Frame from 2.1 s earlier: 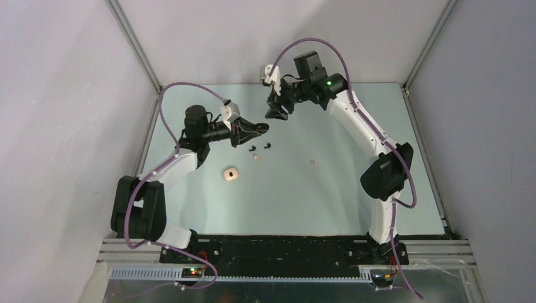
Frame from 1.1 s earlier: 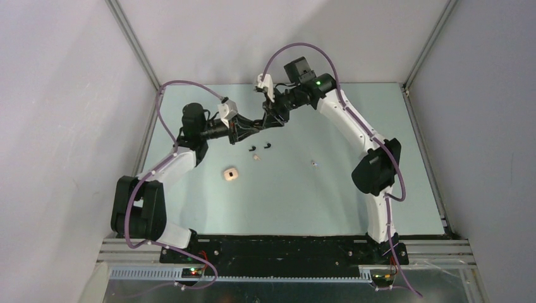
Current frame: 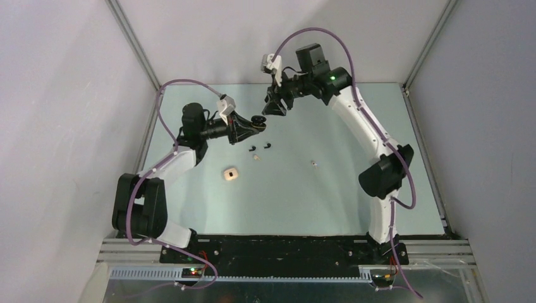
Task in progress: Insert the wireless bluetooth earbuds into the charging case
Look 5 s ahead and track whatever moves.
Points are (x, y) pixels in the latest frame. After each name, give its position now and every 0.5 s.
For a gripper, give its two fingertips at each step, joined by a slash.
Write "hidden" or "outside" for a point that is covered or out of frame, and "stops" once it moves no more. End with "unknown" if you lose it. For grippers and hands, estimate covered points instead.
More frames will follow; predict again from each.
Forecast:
black charging case: (259, 122) (235, 115) (219, 115) (214, 118) (214, 120) (214, 121) (223, 119) (253, 116) (265, 124) (267, 129) (258, 127)
black earbud: (268, 146) (268, 146) (268, 146) (268, 146) (268, 146) (267, 146) (274, 120) (268, 106) (264, 115) (261, 126) (272, 138)
robot's left gripper: (258, 127)/(259, 130) (235, 118)/(238, 120) (219, 120)/(222, 121) (215, 122)/(218, 123) (215, 125)/(218, 126) (215, 126)/(218, 126) (223, 128)/(226, 129) (252, 110)/(253, 113) (266, 130)/(266, 134) (267, 134)/(267, 137) (258, 132)/(260, 134)
robot's right gripper: (263, 112)/(265, 101) (282, 116)/(288, 113) (268, 138)/(275, 137) (264, 143)/(271, 143) (267, 143)/(273, 143) (269, 144)/(270, 144) (276, 123)/(277, 123) (278, 85)/(279, 82) (263, 119)/(264, 117) (261, 129)/(261, 128) (272, 140)/(272, 139)

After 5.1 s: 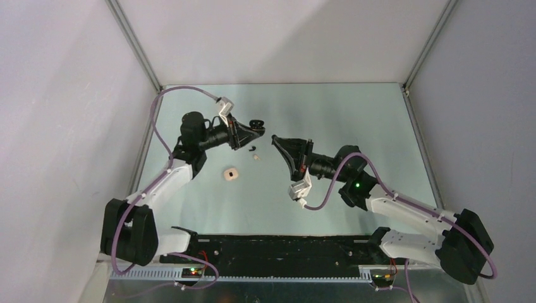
black charging case: (257, 127) (250, 126) (258, 132) (259, 133) (259, 132) (251, 124) (244, 122) stops
black earbud: (273, 139) (288, 170) (290, 183) (295, 192) hidden (295, 194) (295, 194) (295, 194) (295, 194) (297, 194) (287, 167)
robot's left gripper: (257, 132)/(259, 134) (249, 130)/(251, 133) (257, 138)/(258, 141) (258, 138)/(259, 141) (258, 137)/(259, 140) (250, 129)/(252, 131) (245, 127)/(248, 129) (242, 131)/(244, 133) stops
robot's right gripper: (273, 141)/(273, 140) (286, 168)/(286, 167) (288, 182)/(288, 181) (294, 193)/(293, 190) (297, 192)/(296, 184) (287, 181)/(292, 175) (294, 191)/(301, 189) (290, 192)/(299, 190) (291, 191)/(299, 190) (294, 193)/(299, 193) (290, 178)/(290, 178)

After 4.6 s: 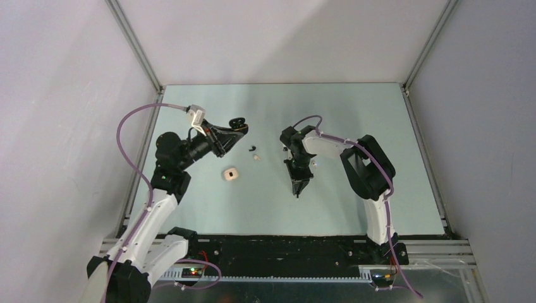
black charging case: (239, 126) (244, 126) (253, 123) (255, 139) stops
black earbud: (297, 194) (283, 156) (262, 126) (250, 136) (251, 140) stops
robot's left gripper: (239, 131)/(242, 132) (245, 130)/(248, 132) (255, 131)/(255, 134) (257, 145)/(257, 149) stops
robot's right gripper: (296, 193)/(297, 193) (283, 153)/(283, 153) (257, 125)/(257, 125) (248, 133)/(248, 133) (249, 138)/(249, 138) (250, 138)/(250, 138) (248, 138)/(248, 138) (249, 137)/(249, 137) (250, 138)/(250, 138) (250, 140)/(250, 140) (250, 145)/(251, 138)

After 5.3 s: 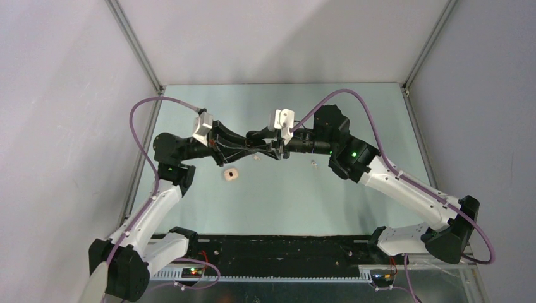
black charging case: (255, 140) (253, 132) (234, 116) (224, 118) (218, 119) (216, 119) (216, 119) (216, 119) (216, 119) (217, 120) (224, 118)
black earbud: (250, 141) (248, 134) (230, 118) (220, 121) (215, 122) (213, 122) (213, 122) (213, 122) (213, 123) (214, 123) (220, 121)
black earbud: hidden (252, 148) (252, 148) (252, 148) (252, 148) (252, 148) (252, 148) (252, 148) (252, 148) (255, 148) (268, 126)
robot's left gripper: (256, 144)/(256, 149) (255, 139)/(255, 144) (232, 119)/(234, 121) (223, 122)/(225, 125) (219, 124)/(221, 125) (218, 124)/(221, 126) (218, 124)/(221, 126) (218, 124)/(221, 126) (218, 124)/(221, 126) (218, 125)/(221, 127) (223, 124)/(225, 125)
robot's right gripper: (250, 148)/(251, 137) (250, 144)/(252, 123) (272, 113)/(277, 106) (258, 143)/(265, 141) (255, 146)/(261, 146) (252, 148)/(260, 148) (253, 148)/(258, 148) (253, 147)/(257, 147) (253, 148)/(257, 148) (255, 148)/(255, 148) (273, 122)/(273, 122)

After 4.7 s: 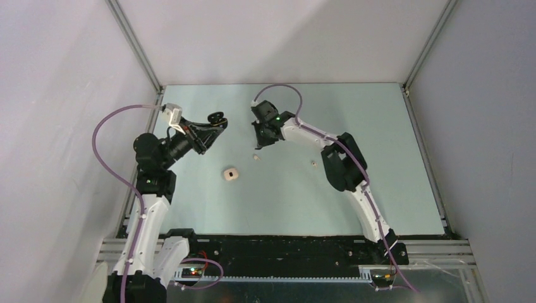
black charging case: (218, 121) (229, 116) (241, 130) (245, 141) (245, 141) (245, 142) (246, 143) (247, 145) stops
black earbud: (214, 123) (225, 118) (237, 132) (241, 142) (241, 142) (241, 143) (241, 145) (243, 147) stops
black earbud: (258, 147) (277, 104) (261, 125) (251, 137) (252, 141) (251, 141) (252, 143) (252, 146) (252, 147) hidden (251, 151)
robot's left gripper: (219, 125)/(222, 127) (230, 121)/(232, 123) (246, 140)/(246, 144) (247, 145)/(248, 149) (247, 146)/(247, 150) (246, 146)/(247, 150) (247, 147)/(247, 151) (247, 150)/(248, 154) stops
robot's right gripper: (261, 145)/(261, 145) (279, 101)/(279, 101) (259, 132)/(259, 132) (251, 138)/(251, 138) (251, 141)/(251, 141) (252, 141)/(252, 141) (253, 142)/(253, 142) (253, 148)/(252, 147) (254, 151)/(251, 147) (256, 158)/(249, 141) (256, 147)/(256, 120)

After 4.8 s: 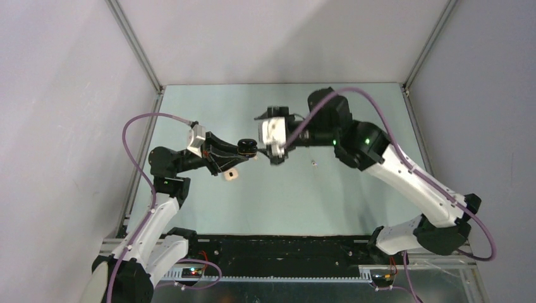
black charging case: (247, 148) (247, 150) (247, 152) (247, 152) (247, 147) (247, 139) (253, 131) (255, 137) (255, 142) hidden hidden
robot's left gripper: (247, 152)/(248, 156) (247, 155)/(248, 160) (247, 156)/(248, 160) (247, 156)/(248, 161) (247, 154)/(248, 159) (247, 142)/(248, 144) (254, 132)/(256, 131) (255, 146)/(261, 143) (208, 120)/(231, 118) (195, 167)/(218, 164) (185, 171)/(205, 160)
robot's right gripper: (256, 148)/(254, 121) (256, 155)/(257, 132) (253, 155)/(254, 134) (250, 158)/(251, 138) (251, 165)/(250, 145) (254, 169)/(255, 146) (290, 150)/(300, 133) (300, 145)/(311, 130) (295, 142)/(305, 129) (260, 170)/(258, 155) (235, 174)/(229, 159)

